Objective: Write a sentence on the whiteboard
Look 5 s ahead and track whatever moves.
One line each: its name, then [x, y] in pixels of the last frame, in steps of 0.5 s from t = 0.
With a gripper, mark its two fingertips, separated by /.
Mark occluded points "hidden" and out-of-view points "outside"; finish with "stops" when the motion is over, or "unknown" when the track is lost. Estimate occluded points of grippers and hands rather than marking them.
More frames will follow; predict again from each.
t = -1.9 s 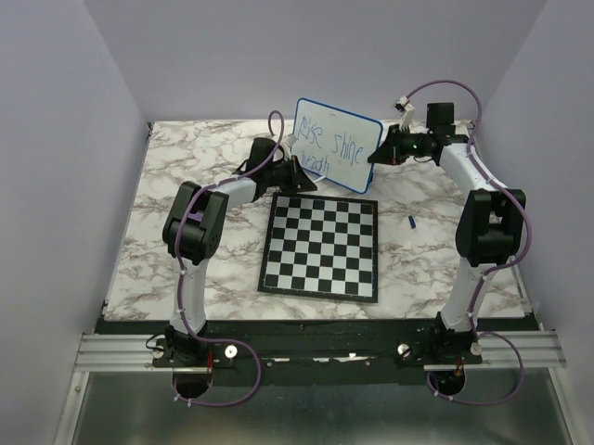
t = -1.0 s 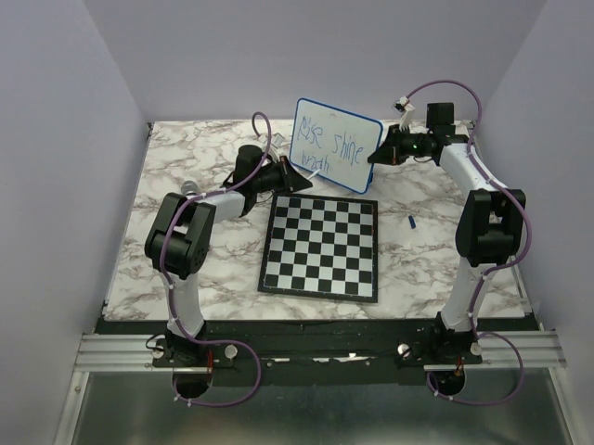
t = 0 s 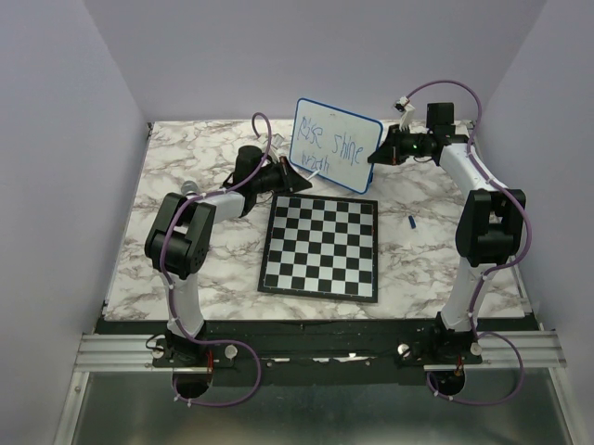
white marker pen: [307, 180] [308, 180] [313, 177] [317, 174] [316, 176] [317, 174] [320, 174] [320, 178] [320, 173] [321, 165] [321, 168]
robot's left gripper: [311, 184]/[311, 184] [311, 184]/[311, 184] [318, 178]/[318, 178] [321, 178]/[321, 178] [320, 180]/[320, 180] [321, 178]/[321, 178] [326, 179]/[326, 179] [324, 184]/[324, 184] [322, 176]/[322, 176] [325, 169]/[325, 169] [324, 175]/[324, 175]

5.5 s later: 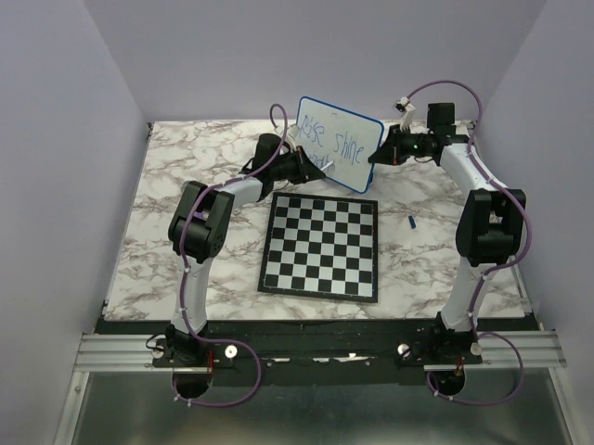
blue-framed whiteboard: [338, 145] [338, 145] [338, 145] [338, 145] [338, 145] [338, 145] [337, 145] [335, 142] [340, 136] [346, 134] [347, 130]
white marker pen: [320, 171] [320, 173] [319, 177] [318, 181] [319, 185] [321, 188] [297, 183] [276, 183] [268, 190] [267, 197] [267, 197]
robot's left gripper: [324, 174]/[324, 174] [324, 176]/[324, 176] [323, 181]/[323, 181] [322, 185]/[322, 185] [324, 189]/[324, 189] [326, 191]/[326, 191] [299, 173]/[299, 173] [279, 182]/[279, 182] [272, 201]/[272, 201] stops
robot's right gripper: [368, 160]/[369, 159] [369, 160]/[369, 159] [369, 160]/[369, 159] [369, 160]/[369, 159] [369, 160]/[369, 159] [369, 160]/[369, 159] [368, 160]/[368, 160] [369, 154]/[369, 153] [381, 138]/[381, 138] [383, 130]/[384, 130] [384, 125]/[384, 125]

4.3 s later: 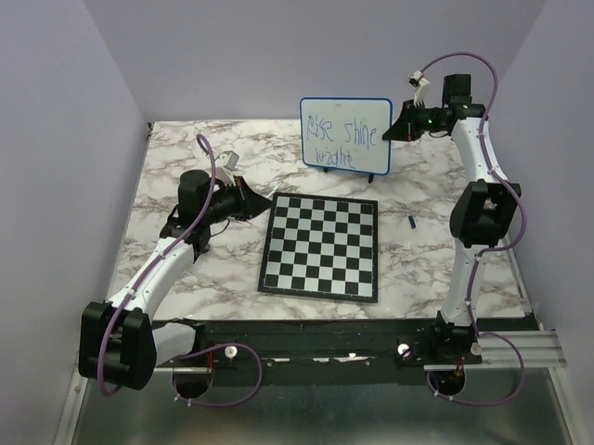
blue-framed whiteboard: [346, 135] [347, 131] [347, 121] [354, 123] [361, 127] [364, 132] stops
robot's right gripper: [384, 137]/[384, 136] [383, 125]/[383, 125] [384, 119]/[384, 119] [391, 118]/[391, 118] [397, 124]/[397, 124] [401, 137]/[402, 137] [404, 141]/[404, 141] [405, 138]/[406, 138] [406, 140]/[408, 141] [407, 142]/[411, 144] [406, 143]/[418, 146]

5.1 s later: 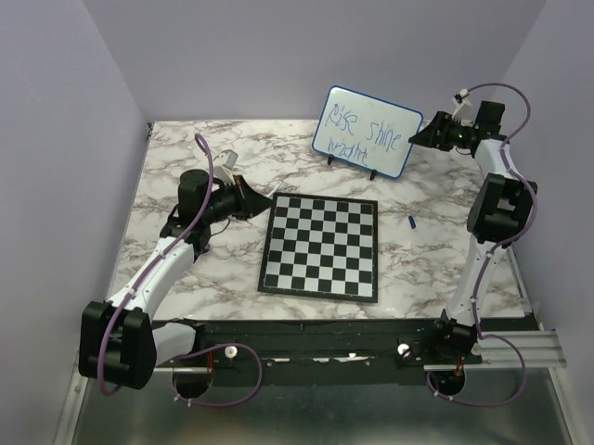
white marker pen: [267, 197] [267, 196] [281, 206] [281, 212] [281, 212] [281, 212] [281, 212] [288, 217] [309, 226] [333, 238] [347, 248]
blue marker cap: [411, 222] [411, 222] [411, 222] [411, 222] [411, 222] [411, 222] [411, 222] [411, 227] [401, 228] [384, 232] [370, 243]
robot's left gripper: [273, 200]/[273, 200] [272, 200]/[272, 200] [284, 212]/[284, 212] [285, 218]/[285, 218] [285, 219]/[285, 219] [285, 219]/[285, 219] [285, 219]/[285, 219] [287, 220]/[287, 220] [309, 240]/[309, 240] [338, 247]/[338, 247] [344, 255]/[344, 255]
robot's right gripper: [410, 140]/[422, 143] [415, 154]/[431, 152] [414, 193]/[430, 188] [412, 210]/[423, 206] [408, 219]/[416, 216] [410, 221]/[416, 219] [410, 225]/[417, 222] [413, 224]/[414, 224] [403, 222]/[403, 222] [381, 229]/[381, 229] [371, 241]/[371, 240]

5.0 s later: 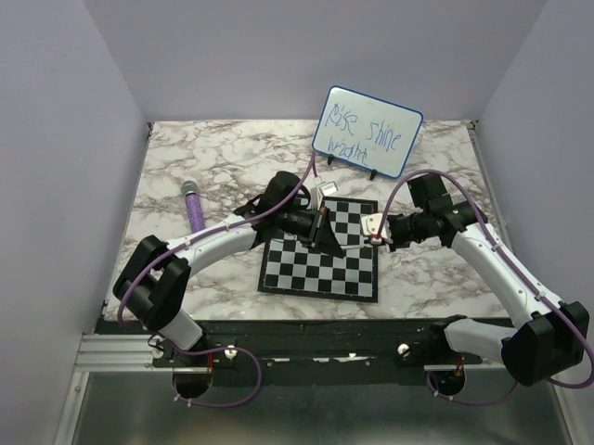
white marker pen: [347, 248] [347, 247] [347, 246] [347, 246] [347, 246] [348, 247] [350, 245] [354, 246] [352, 244] [375, 230] [396, 221]
blue marker cap: [370, 243] [369, 244] [369, 245] [368, 245] [367, 245] [366, 246] hidden hidden hidden hidden [409, 234]
robot's left gripper: [344, 255]/[344, 255] [343, 255]/[343, 255] [344, 253]/[344, 253] [344, 253]/[344, 253] [343, 254]/[343, 254] [344, 254]/[344, 254] [347, 251]/[347, 251] [352, 255]/[352, 255] [353, 253]/[353, 253] [299, 217]/[311, 220] [247, 200]/[273, 212]
robot's right gripper: [371, 241]/[371, 240] [371, 242]/[371, 241] [371, 245]/[371, 244] [371, 245]/[371, 244] [371, 244]/[371, 243] [367, 245]/[367, 244] [362, 244]/[362, 243] [365, 249]/[365, 248] [367, 249]/[367, 249] [382, 239]/[382, 239] [413, 233]/[414, 233]

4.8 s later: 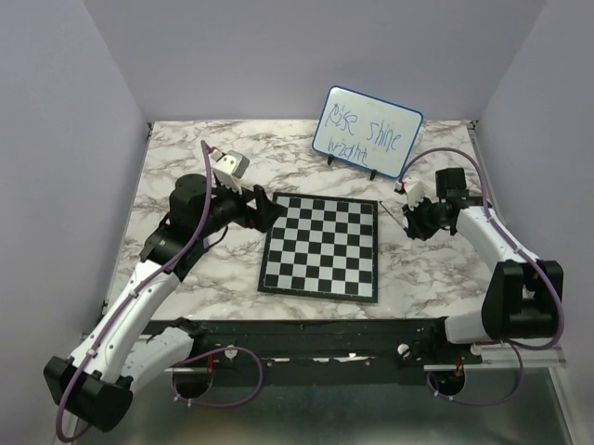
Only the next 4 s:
robot's left gripper: [259, 194]/[284, 206] [229, 212]/[258, 223] [224, 210]/[253, 218] [223, 208]/[252, 215] [224, 209]/[253, 214] [228, 208]/[255, 212] [229, 209]/[256, 213] [224, 209]/[252, 213] [218, 209]/[247, 214]
robot's right gripper: [409, 233]/[409, 232] [416, 235]/[422, 231] [415, 215]/[440, 201] [428, 188]/[461, 183] [433, 183]/[467, 181] [435, 180]/[469, 179] [433, 183]/[467, 182] stops

